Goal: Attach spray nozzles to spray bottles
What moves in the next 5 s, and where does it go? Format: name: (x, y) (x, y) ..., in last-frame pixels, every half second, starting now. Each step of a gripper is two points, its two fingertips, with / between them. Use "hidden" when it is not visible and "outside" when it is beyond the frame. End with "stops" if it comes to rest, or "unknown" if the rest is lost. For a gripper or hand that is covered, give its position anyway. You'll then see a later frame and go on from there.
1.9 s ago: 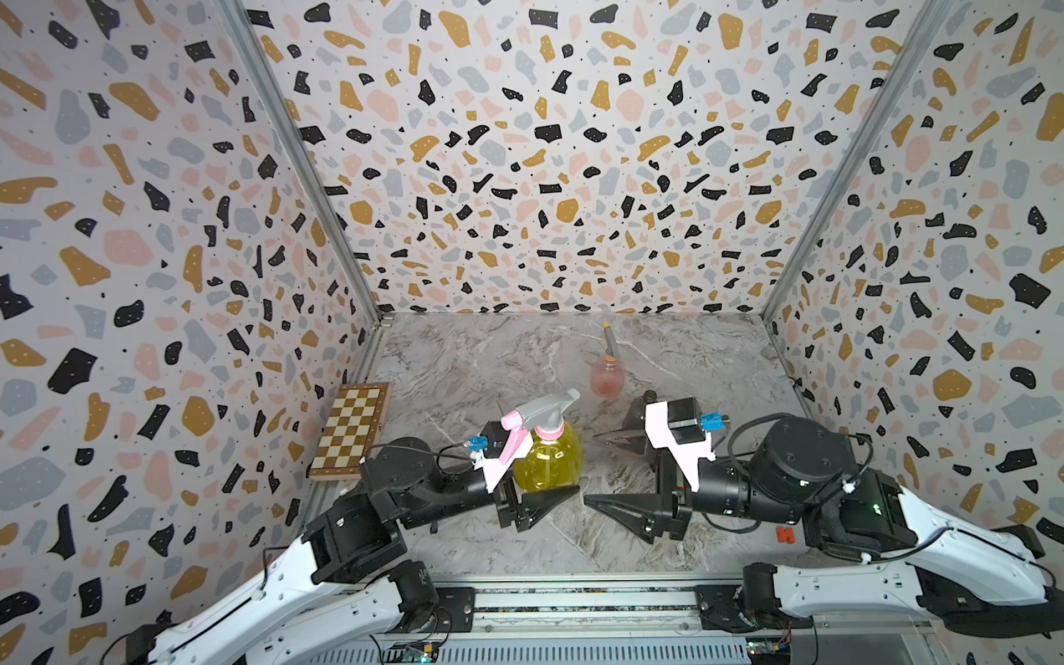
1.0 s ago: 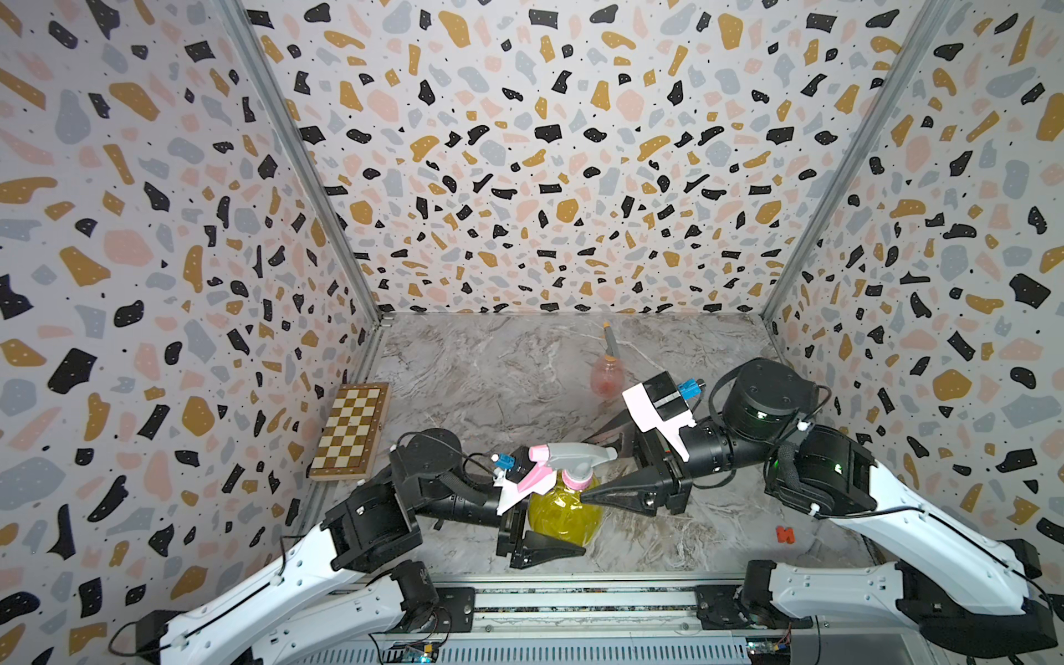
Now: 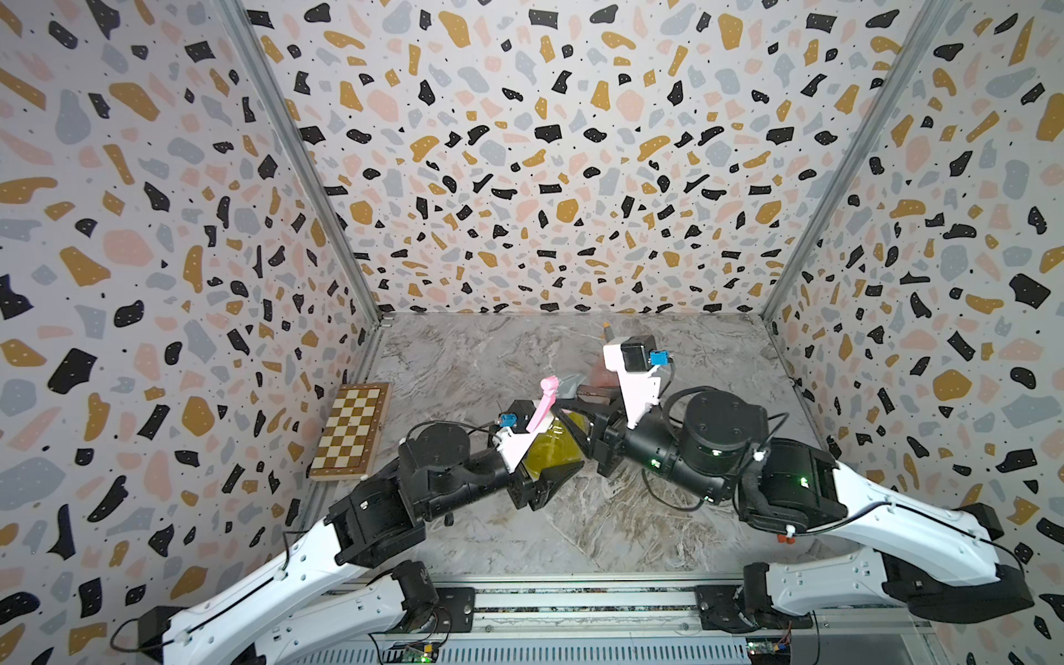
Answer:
yellow spray bottle: (554, 446) (552, 447) (552, 465) (552, 502) (552, 509) (552, 510) (544, 485) (542, 444) (544, 450) (548, 464) (557, 504)
grey and pink spray nozzle: (555, 396) (552, 399) (551, 419) (548, 458) (553, 461) (550, 461) (544, 437) (547, 399) (545, 405) (547, 419) (559, 458)
robot's left gripper: (557, 422)/(583, 463) (552, 419)/(580, 458) (564, 441)/(580, 494) (576, 479)/(575, 541) (578, 482)/(577, 543) (577, 483)/(576, 544) (566, 462)/(574, 521) (545, 414)/(573, 456) (541, 414)/(571, 453) (562, 442)/(577, 497) (580, 480)/(579, 541)
robot's right gripper: (544, 412)/(557, 401) (552, 435)/(577, 412) (575, 493)/(585, 441) (582, 474)/(579, 425) (566, 492)/(558, 455) (558, 490)/(553, 464) (542, 480)/(543, 455) (536, 411)/(549, 399) (545, 413)/(564, 398) (585, 487)/(588, 436) (580, 497)/(569, 446)

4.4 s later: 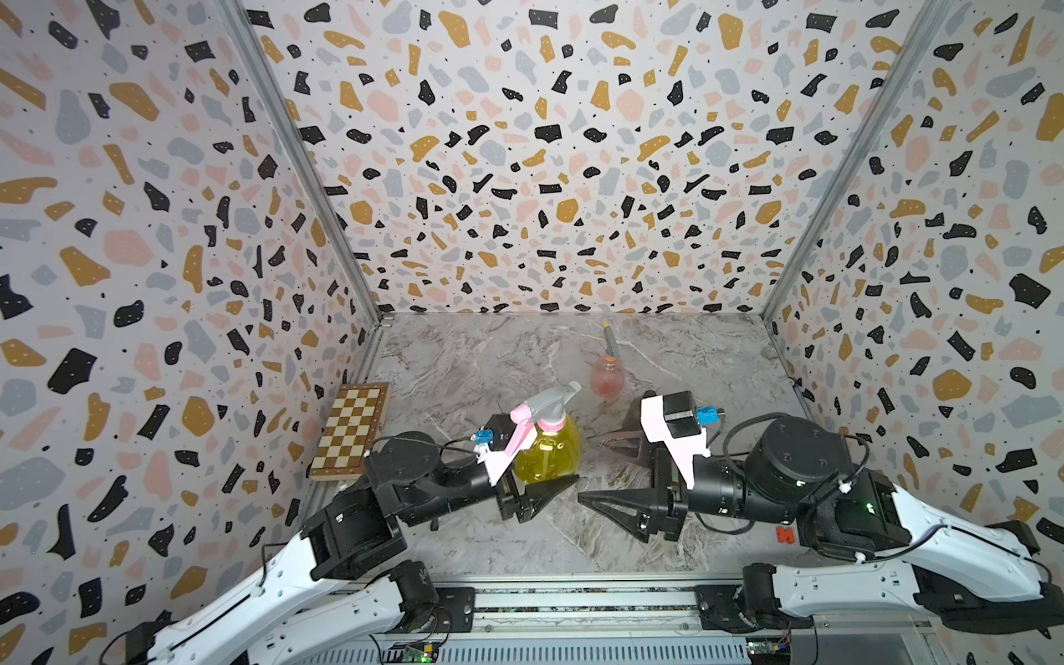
yellow spray bottle: (545, 454) (557, 504) (559, 505) (547, 474) (543, 449) (542, 446) (547, 476) (552, 505) (548, 476) (540, 449) (539, 452)
grey and pink spray nozzle: (544, 409) (559, 459) (562, 456) (549, 427) (543, 403) (544, 400) (553, 428) (562, 456) (556, 429) (550, 406) (550, 412)
robot's left gripper: (555, 426)/(576, 476) (579, 479)/(579, 540) (579, 478)/(579, 538) (562, 447)/(577, 500) (543, 416)/(573, 453) (553, 429)/(574, 478) (571, 480)/(571, 541) (572, 482)/(574, 541) (561, 453)/(576, 504) (544, 426)/(572, 464) (549, 437)/(571, 480)
robot's right gripper: (578, 493)/(587, 442) (584, 497)/(574, 444) (563, 487)/(558, 460) (537, 459)/(542, 437) (535, 404)/(552, 396) (558, 496)/(574, 448) (566, 482)/(571, 436) (556, 483)/(556, 457) (541, 454)/(547, 435) (523, 418)/(537, 405) (538, 473)/(564, 424)

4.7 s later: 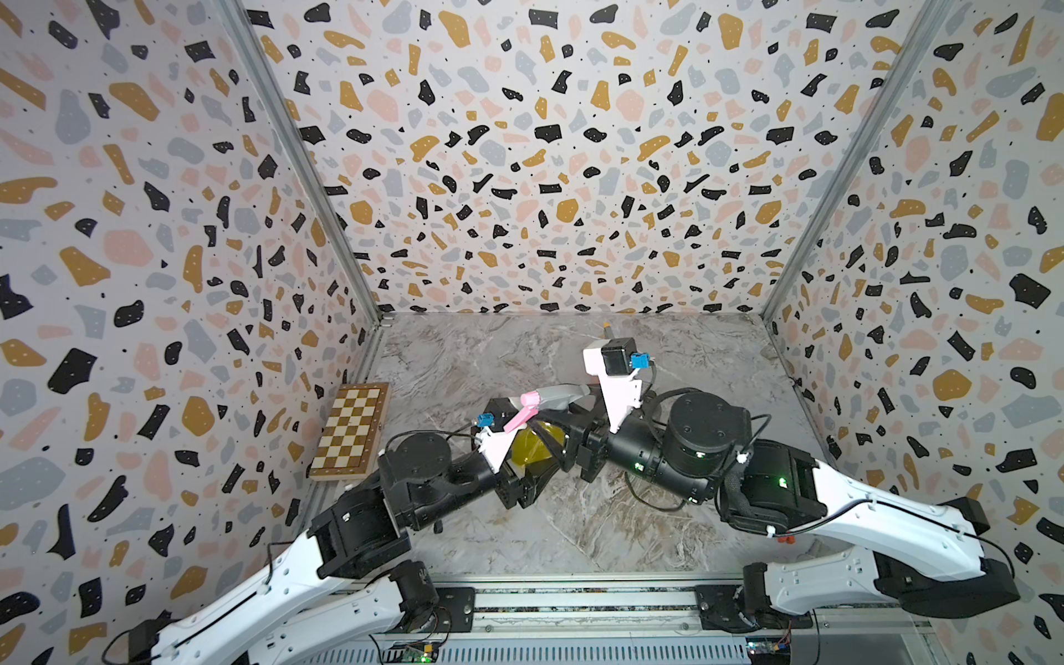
yellow spray bottle: (537, 442) (540, 459) (543, 475) (550, 481) (574, 442) (574, 409) (564, 402) stops
grey and pink spray nozzle: (549, 401) (552, 420) (555, 439) (561, 444) (581, 393) (577, 362) (562, 361) stops
robot's left gripper: (539, 419)/(568, 454) (550, 455)/(564, 505) (558, 468)/(568, 520) (554, 464)/(568, 515) (521, 441)/(550, 496) (472, 435)/(509, 485) stops
robot's right gripper: (520, 420)/(545, 398) (575, 506)/(589, 438) (562, 482)/(572, 417) (547, 464)/(551, 446) (570, 410)/(578, 398) (560, 368)/(568, 364) (556, 364)/(563, 362) (549, 368)/(567, 361) (548, 357)/(576, 348) (619, 377)/(651, 372) (638, 397)/(663, 396)

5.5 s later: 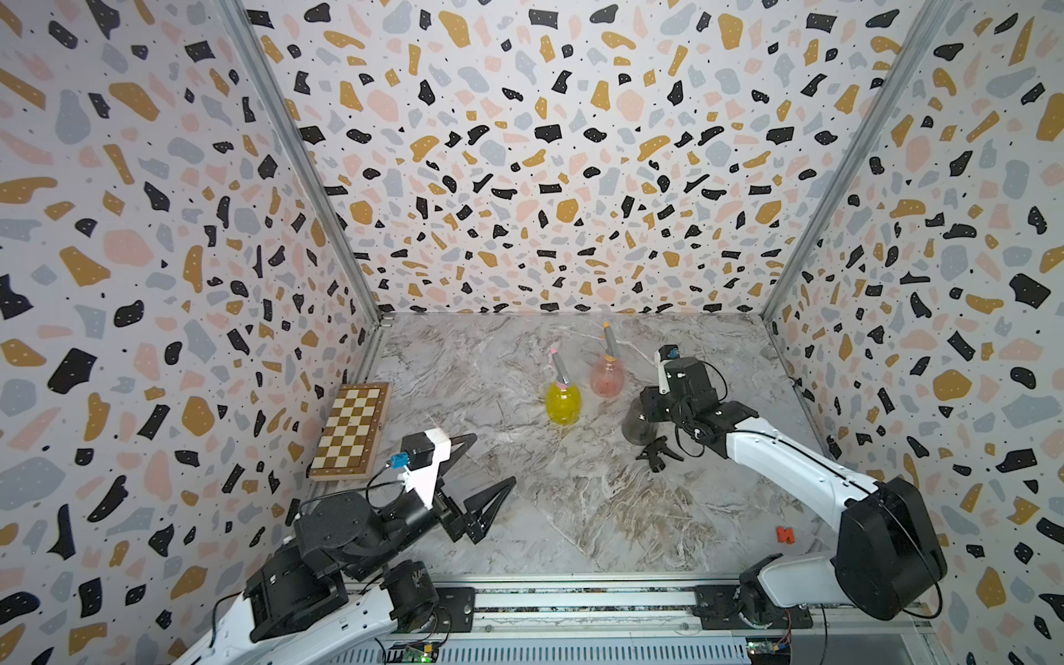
smoky grey spray bottle: (638, 424) (633, 424) (587, 447) (562, 480) (543, 497) (536, 494) (533, 491) (520, 481) (509, 475) stops
robot's left gripper: (477, 437)/(515, 478) (482, 438)/(519, 481) (529, 460)/(554, 512) (545, 475)/(561, 534) (546, 475)/(562, 534) (543, 475)/(559, 534) (543, 480)/(555, 531) (528, 470)/(544, 520) (515, 465)/(533, 515) stops
robot's right gripper: (642, 395)/(659, 394) (638, 397)/(649, 395) (604, 421)/(612, 412) (591, 453)/(592, 440) (564, 462)/(563, 447) (560, 458)/(559, 442) (565, 452)/(570, 414) (636, 411)/(660, 408) (644, 460)/(667, 459) (647, 466)/(664, 464) (646, 461)/(657, 459)

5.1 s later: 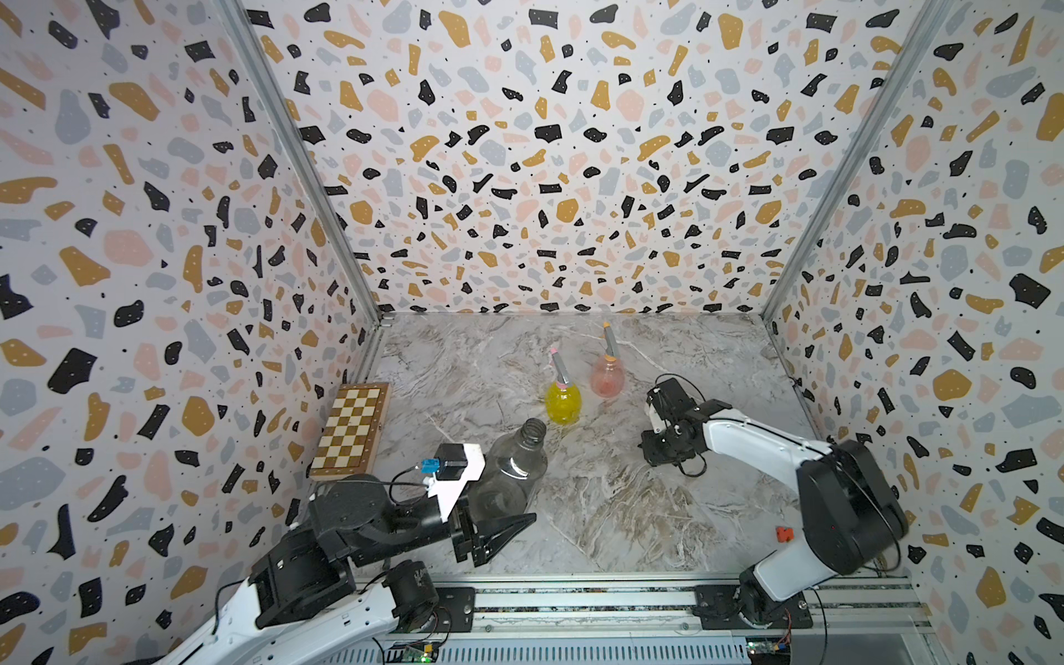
smoky grey spray bottle: (510, 474) (532, 465) (548, 478) (552, 482) (552, 482) (551, 477) (550, 475) (549, 475) (546, 475) stops
black spray nozzle: (653, 447) (655, 371) (658, 324) (623, 341) (616, 342) (594, 365) (582, 377) (574, 386) (570, 384) (565, 383) (559, 382)
robot's left gripper: (518, 464)/(536, 514) (538, 457)/(558, 504) (559, 469)/(572, 518) (563, 473)/(574, 523) (564, 475)/(575, 525) (563, 465)/(574, 516) (565, 464)/(576, 513) (565, 464)/(575, 514) (563, 465)/(572, 516) stops
robot's right gripper: (646, 456)/(658, 455) (645, 374)/(656, 370) (658, 340)/(660, 326) (625, 366)/(623, 347) (617, 372)/(614, 351) (595, 392)/(593, 373) (580, 412)/(578, 394) (576, 414)/(573, 397) (571, 413)/(567, 395) (570, 418)/(566, 399) (556, 416)/(554, 397)

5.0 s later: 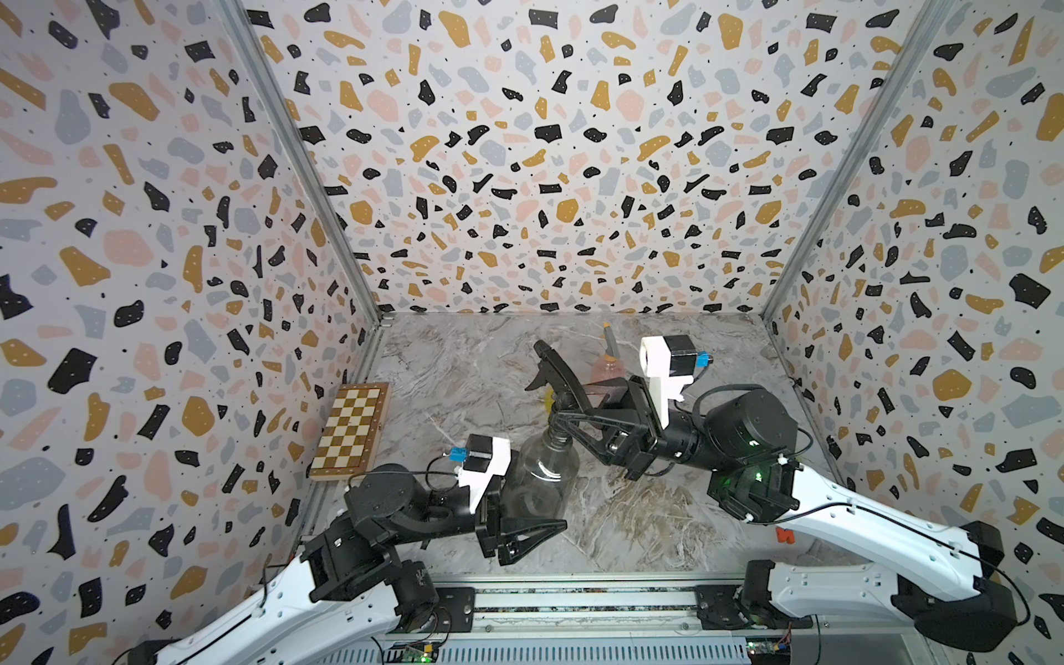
black spray nozzle: (559, 382) (559, 390) (568, 399) (584, 415) (602, 429) (609, 437) (613, 442) (611, 442) (610, 442) (601, 434) (590, 424)
robot's left gripper: (558, 467)/(566, 520) (552, 468)/(561, 521) (548, 464)/(558, 519) (538, 457)/(549, 518) (540, 462)/(549, 524) (545, 472)/(553, 530) (545, 478)/(554, 535) (544, 484)/(553, 539) (539, 487)/(548, 543) (525, 467)/(545, 515) (523, 453)/(547, 498)
robot's right gripper: (556, 416)/(554, 397) (555, 426)/(554, 406) (558, 437)/(558, 414) (560, 473)/(561, 426) (617, 484)/(618, 418) (603, 453)/(601, 404) (595, 443)/(595, 425) (591, 439)/(591, 429) (583, 438)/(582, 430) (573, 418)/(575, 413) (564, 397)/(571, 393)

